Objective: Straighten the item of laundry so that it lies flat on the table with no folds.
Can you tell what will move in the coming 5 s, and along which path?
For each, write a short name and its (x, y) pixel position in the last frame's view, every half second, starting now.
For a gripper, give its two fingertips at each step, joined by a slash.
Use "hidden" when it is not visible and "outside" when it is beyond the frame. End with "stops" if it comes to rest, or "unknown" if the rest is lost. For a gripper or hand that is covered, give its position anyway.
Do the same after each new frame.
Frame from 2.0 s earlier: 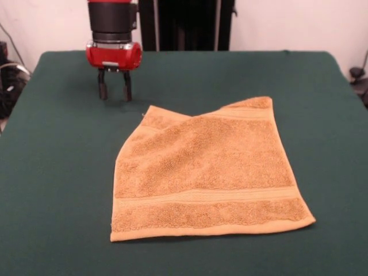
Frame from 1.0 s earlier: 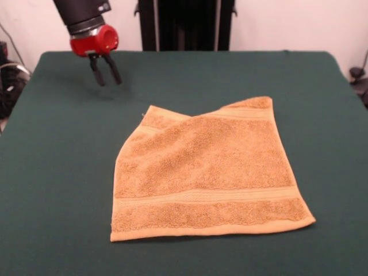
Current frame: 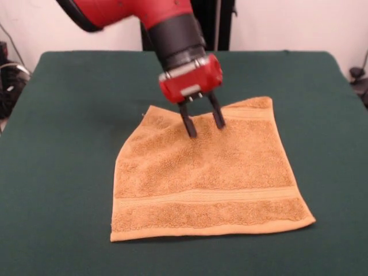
orange towel: (208, 175) (207, 175) (207, 177) (212, 191) (224, 237) (220, 245) (191, 234) (168, 224) stops
gripper: (218, 125)/(197, 131) (232, 161)/(212, 168) (231, 161)/(211, 169) (241, 181)/(220, 190) (265, 255)/(238, 261) (263, 274)/outside (222, 249)/(197, 255) (194, 233)/(171, 237) (195, 224)/(172, 229) (200, 198)/(176, 203) (174, 134)/(149, 142)

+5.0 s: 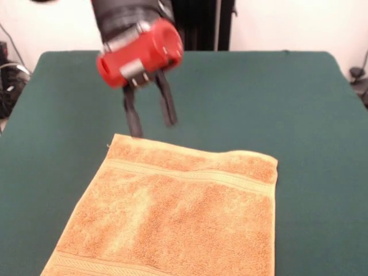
gripper: (174, 134)/(149, 142) (135, 62)/(113, 72) (174, 69)/(150, 72) (140, 54)/(126, 61) (97, 67)/(82, 71) (78, 73)/(69, 74) (67, 76)/(67, 76) (62, 75)/(62, 75) (56, 73)/(56, 73) (53, 72)/(53, 72) (37, 64)/(37, 64)

